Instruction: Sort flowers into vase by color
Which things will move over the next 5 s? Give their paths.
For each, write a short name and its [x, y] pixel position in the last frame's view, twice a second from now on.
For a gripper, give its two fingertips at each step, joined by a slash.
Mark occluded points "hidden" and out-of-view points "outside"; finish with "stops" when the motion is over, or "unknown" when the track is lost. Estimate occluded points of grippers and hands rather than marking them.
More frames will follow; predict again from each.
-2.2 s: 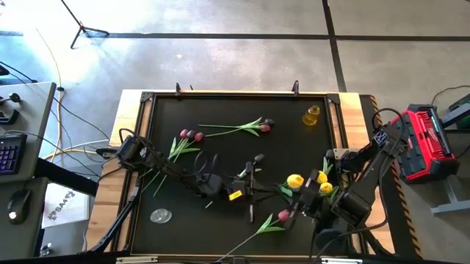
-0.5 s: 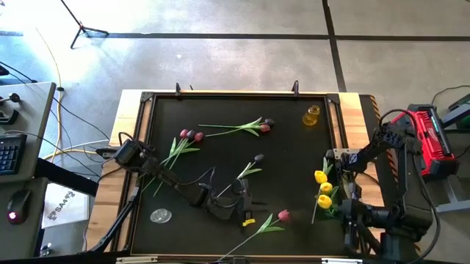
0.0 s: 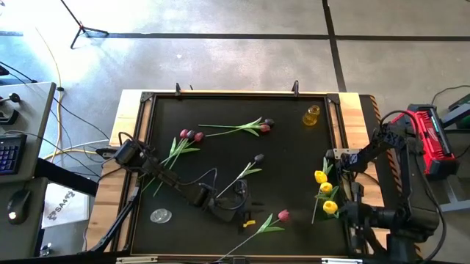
yellow tulip: [332, 208] [332, 214] [330, 216] [327, 213] [325, 212] [326, 212] [331, 223] [336, 236] stops
left gripper: [264, 205]/[264, 203] [264, 210]/[263, 203] [264, 210]/[264, 203] [264, 210]/[264, 203] [264, 211]/[263, 204] [255, 211]/[254, 201] [248, 208]/[246, 197] [242, 204]/[239, 193] [249, 181]/[247, 170] [253, 159]/[251, 149] [249, 139]/[248, 133]
right gripper: [329, 210]/[329, 207] [330, 214]/[330, 211] [330, 216]/[330, 213] [329, 214]/[329, 212] [329, 214]/[329, 211] [328, 216]/[331, 208] [330, 219]/[334, 207] [331, 221]/[339, 206] [332, 222]/[339, 207] [333, 221]/[340, 206] [337, 213]/[343, 198]

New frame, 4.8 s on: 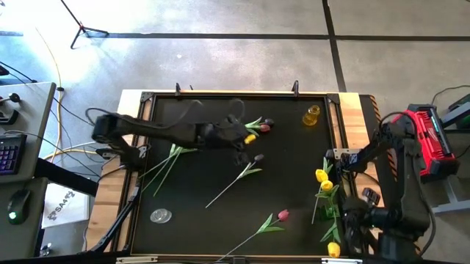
left gripper: [253, 146]/[252, 137] [242, 137]/[241, 130] [229, 140]/[228, 132] [223, 142]/[222, 136] [229, 142]/[228, 133] [236, 143]/[234, 133] [231, 136]/[232, 126] [229, 132]/[232, 122] [230, 133]/[233, 124] [231, 131]/[232, 126] [232, 128]/[233, 125]
right gripper: [335, 219]/[342, 205] [339, 206]/[345, 192] [340, 200]/[346, 186] [334, 191]/[339, 177] [317, 171]/[319, 158] [308, 136]/[311, 128] [288, 127]/[289, 118] [272, 122]/[272, 113] [266, 123]/[266, 115] [263, 126]/[264, 118] [262, 130]/[263, 121]

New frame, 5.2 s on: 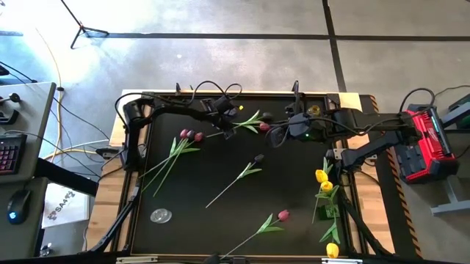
black tulip with leaves: [245, 122] [253, 116] [258, 107] [264, 101] [269, 99] [271, 96] [274, 93] [288, 91] [302, 89] [330, 81] [331, 81]
left gripper: [233, 127]/[234, 125] [237, 124]/[238, 122] [242, 120]/[242, 118] [247, 119]/[247, 116] [252, 120]/[252, 117] [255, 120]/[254, 115] [257, 121]/[255, 115] [255, 126]/[255, 121] [253, 132]/[254, 126] [253, 131]/[254, 125] [250, 128]/[250, 121]
right gripper: [262, 131]/[263, 123] [264, 134]/[264, 126] [259, 132]/[260, 124] [256, 130]/[257, 122] [257, 125]/[258, 118] [260, 115]/[261, 110] [265, 106]/[266, 103] [279, 105]/[279, 102] [292, 103]/[293, 100] [319, 96]/[320, 93] [322, 94]/[323, 91]

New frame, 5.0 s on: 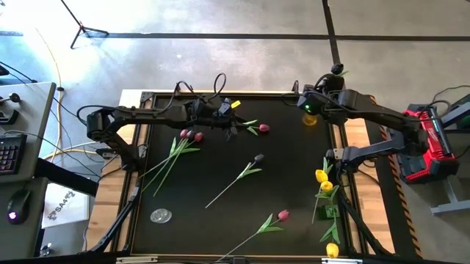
black tulip with leaves: [331, 81] [330, 84] [300, 89] stops
leafless black tulip: [176, 158] [176, 158] [176, 158] [176, 158] [176, 158] [178, 160] [192, 161] [217, 154] [244, 144] [253, 137] [256, 140]
red tulip: [181, 150] [181, 150] [181, 150] [181, 150] [181, 150] [181, 152] [189, 154] stops
left gripper: [250, 128]/[250, 121] [250, 128]/[250, 121] [239, 133]/[242, 127] [202, 143]/[203, 135] [188, 149]/[185, 142] [186, 148]/[184, 145] [202, 147]/[201, 145] [227, 140]/[227, 137] [250, 128]/[250, 125] [256, 123]/[256, 120] [258, 127]/[258, 124]
right gripper: [322, 94]/[323, 91] [318, 98]/[319, 90] [309, 102]/[311, 89] [301, 106]/[303, 95] [295, 117]/[296, 107] [294, 120]/[295, 109] [290, 124]/[290, 114] [283, 132]/[283, 124] [286, 139]/[289, 133] [297, 146]/[300, 139] [297, 152]/[300, 144]

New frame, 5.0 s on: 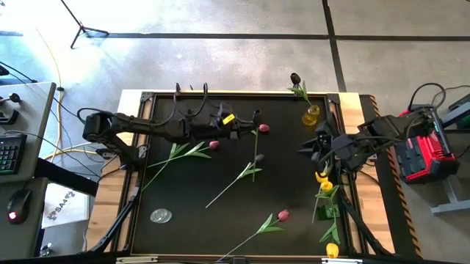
leafless black tulip: [256, 140] [261, 141] [272, 142] [280, 140] [279, 136] [277, 130] [284, 120] [326, 89] [331, 78] [332, 72] [328, 72]
left gripper: [258, 127]/[258, 124] [262, 129]/[262, 126] [273, 131]/[273, 128] [282, 129]/[282, 126] [282, 125]/[282, 122] [280, 118]/[280, 115] [278, 111]/[278, 107] [274, 117]/[274, 113] [273, 116]/[273, 112] stops
right gripper: [297, 152]/[300, 144] [302, 152]/[306, 144] [305, 147]/[310, 139] [304, 137]/[308, 129] [291, 130]/[294, 121] [275, 131]/[278, 121] [282, 118]/[283, 115] [319, 102]/[319, 99] [323, 92]/[324, 89] [325, 86]/[325, 83] [320, 90]/[321, 86]

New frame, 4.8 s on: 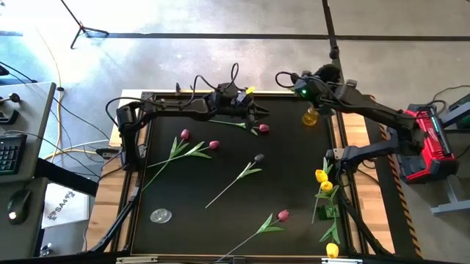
leafless black tulip: [329, 71] [326, 74] [323, 77] stops
black tulip with leaves: [242, 175] [242, 175] [242, 175] [242, 175] [242, 175] [242, 175] [242, 175] [241, 171] [245, 151] [256, 122] [260, 112]
left gripper: [270, 115]/[270, 111] [270, 120]/[270, 116] [269, 126]/[270, 120] [264, 141]/[264, 134] [254, 165]/[252, 157] [253, 170]/[248, 164] [252, 169]/[248, 165] [252, 164]/[250, 162] [258, 141]/[256, 138] [267, 108]/[266, 105] [269, 97]/[268, 94]
right gripper: [322, 87]/[323, 84] [316, 93]/[317, 89] [311, 100]/[312, 93] [303, 107]/[305, 99] [293, 117]/[296, 110] [287, 128]/[290, 122] [289, 127]/[292, 121] [290, 125]/[293, 120] [287, 123]/[290, 118] [277, 119]/[280, 113] [267, 117]/[272, 108]

